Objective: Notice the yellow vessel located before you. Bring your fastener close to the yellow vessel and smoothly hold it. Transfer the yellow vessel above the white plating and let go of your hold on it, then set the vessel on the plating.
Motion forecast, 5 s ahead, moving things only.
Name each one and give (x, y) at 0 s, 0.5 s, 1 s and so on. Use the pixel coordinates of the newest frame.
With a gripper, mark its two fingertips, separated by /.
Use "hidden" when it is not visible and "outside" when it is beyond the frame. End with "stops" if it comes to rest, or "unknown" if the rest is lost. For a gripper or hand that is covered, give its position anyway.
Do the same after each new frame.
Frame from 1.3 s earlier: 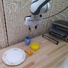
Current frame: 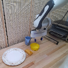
yellow bowl: (35, 47) (35, 47) (35, 47) (35, 47) (35, 45) (35, 41) (34, 36) (28, 36) (20, 39) (15, 44) (14, 51)
gripper: (42, 40)/(36, 41) (42, 44)/(37, 45) (42, 46)/(37, 47) (41, 46)/(38, 47) (39, 46)/(39, 46) (39, 40)/(39, 40) (39, 34)/(39, 34) (32, 35)/(32, 35) (24, 38)/(24, 38) (18, 43)/(18, 43) (18, 49)/(18, 49)

